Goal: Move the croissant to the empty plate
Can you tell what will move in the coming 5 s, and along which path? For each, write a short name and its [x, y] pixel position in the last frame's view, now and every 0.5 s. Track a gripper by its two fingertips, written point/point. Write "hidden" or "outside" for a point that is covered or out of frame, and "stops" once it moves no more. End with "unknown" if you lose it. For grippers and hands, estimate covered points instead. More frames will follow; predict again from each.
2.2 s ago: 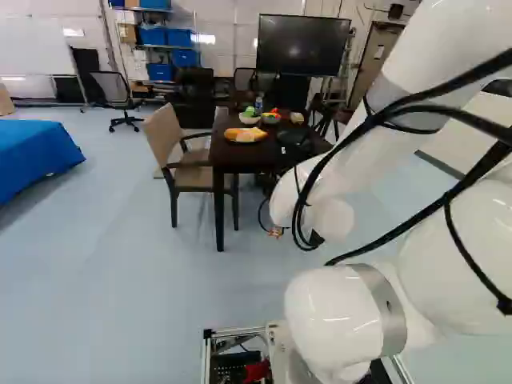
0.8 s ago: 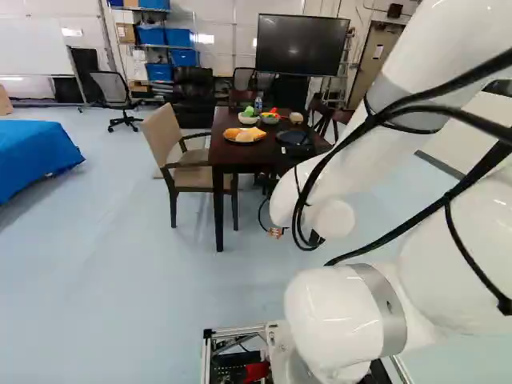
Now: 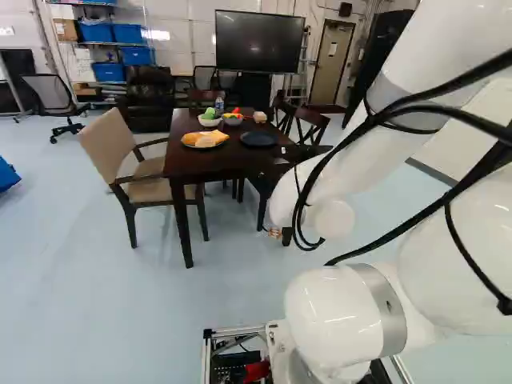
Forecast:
orange croissant: hidden [278, 155] [276, 160] [284, 165] [282, 172] [279, 179] [278, 186] stops

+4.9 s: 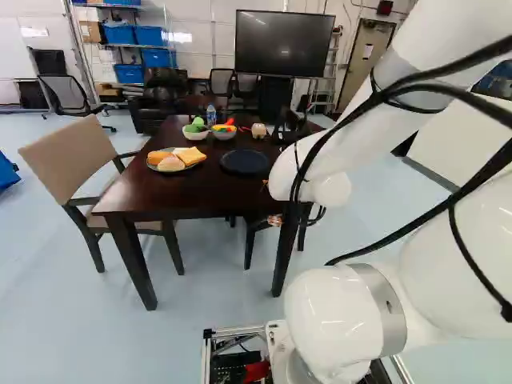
robot's right gripper: [264, 174]/[297, 173] [265, 176]/[298, 175] [265, 176]/[298, 176] [265, 177]/[298, 177] [265, 178]/[298, 178] [265, 176]/[299, 176] [265, 175]/[300, 175] [266, 178]/[298, 172] [268, 181]/[295, 169] [271, 185]/[291, 168] [271, 181]/[289, 166]

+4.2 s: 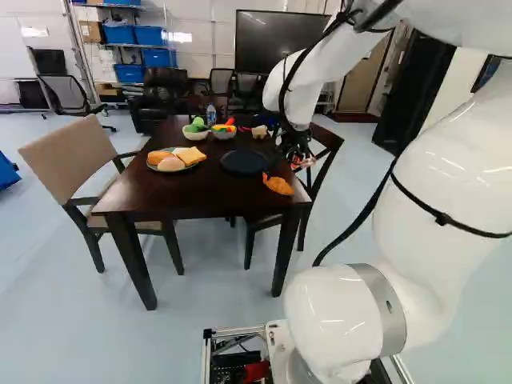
robot's right gripper: [269, 183]/[293, 168] [271, 184]/[290, 167] [271, 183]/[289, 168] [268, 185]/[287, 172] [267, 191]/[286, 178] [267, 194]/[285, 181] [267, 194]/[285, 181] [268, 193]/[283, 182] stops

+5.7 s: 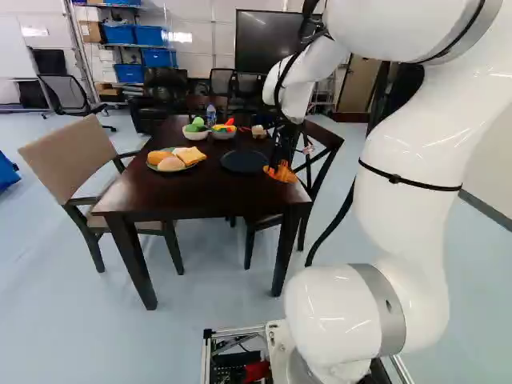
orange croissant: [280, 174] [281, 163] [278, 155] [274, 148] [270, 142] [264, 144] [259, 147] [257, 152] [256, 155] stops
robot's right gripper: [273, 178]/[283, 171] [274, 167]/[284, 161] [273, 156]/[283, 151] [270, 149]/[280, 144] [264, 145]/[273, 141] [256, 143]/[265, 138] [254, 150]/[262, 145] [252, 155]/[260, 150] [250, 158]/[258, 153] [249, 158]/[259, 152] [246, 157]/[262, 147]

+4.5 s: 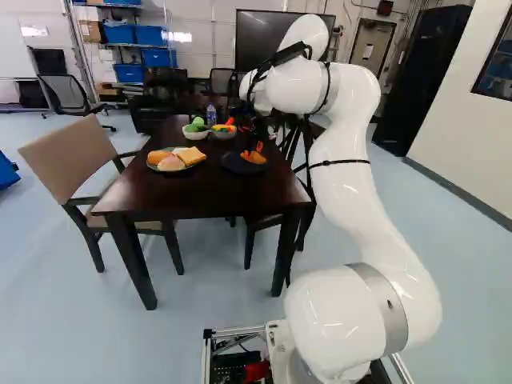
robot's right gripper: [249, 158]/[259, 152] [246, 157]/[262, 147] [246, 153]/[262, 142] [247, 149]/[263, 139] [248, 143]/[265, 134] [248, 137]/[266, 128] [248, 138]/[266, 128] [249, 139]/[267, 129] [249, 141]/[268, 131] [250, 145]/[271, 134] [252, 149]/[275, 139]

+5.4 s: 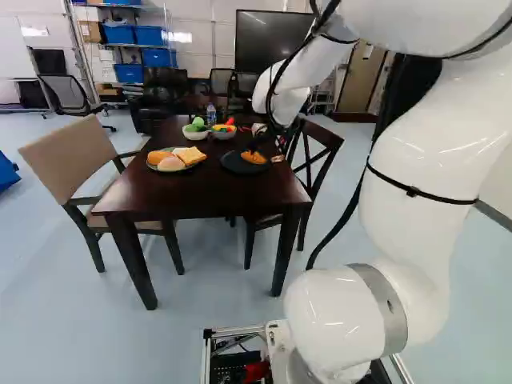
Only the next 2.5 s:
robot's right gripper: [254, 154]/[280, 144] [257, 160]/[285, 152] [259, 166]/[290, 160] [262, 171]/[294, 168] [263, 174]/[297, 173] [264, 176]/[299, 176]

